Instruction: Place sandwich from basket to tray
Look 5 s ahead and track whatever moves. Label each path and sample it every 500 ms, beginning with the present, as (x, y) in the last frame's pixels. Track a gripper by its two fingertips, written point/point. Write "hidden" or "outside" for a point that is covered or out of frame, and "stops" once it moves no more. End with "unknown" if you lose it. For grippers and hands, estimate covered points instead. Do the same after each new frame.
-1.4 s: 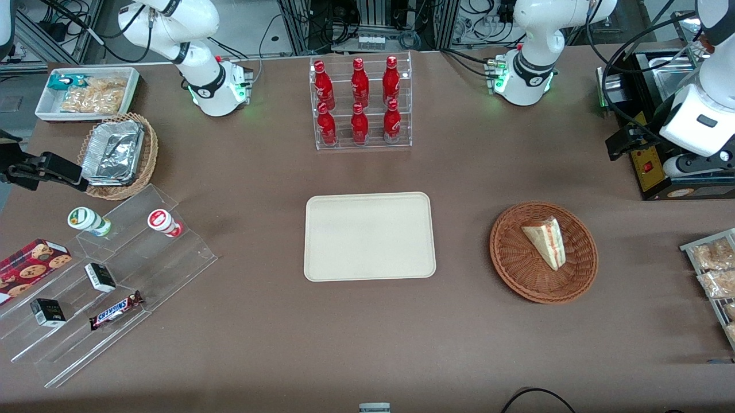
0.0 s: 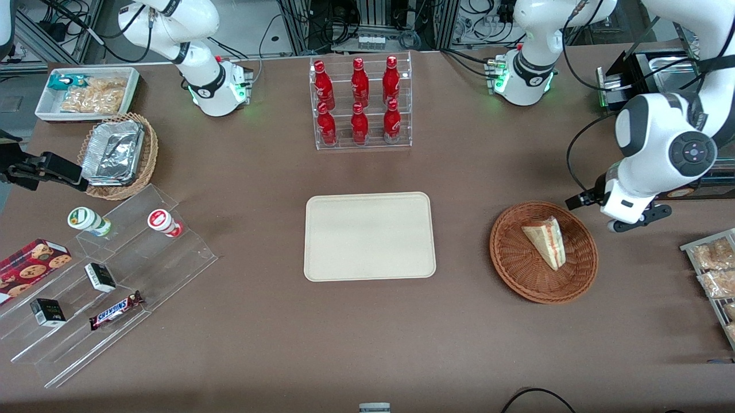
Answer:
triangular sandwich: (547, 241) (547, 241) (547, 241) (547, 243) (548, 253) (495, 249) (432, 241) (386, 236) (366, 233) hidden (365, 225)
gripper: (572, 205)/(604, 193) (547, 229)/(574, 214) (539, 236)/(563, 220) (533, 235)/(550, 224) (541, 239)/(545, 236) (518, 232)/(523, 230) (429, 207)/(434, 206) (373, 212)/(378, 211) (357, 211)/(374, 209) (357, 226)/(390, 221) (431, 232)/(467, 221)

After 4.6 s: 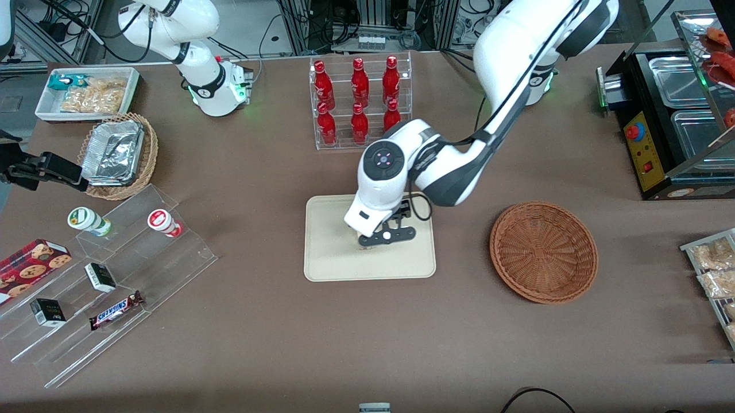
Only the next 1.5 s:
gripper: (362, 227)/(395, 221) (449, 231)/(486, 220) (566, 208)/(609, 200) (601, 185)/(646, 174)

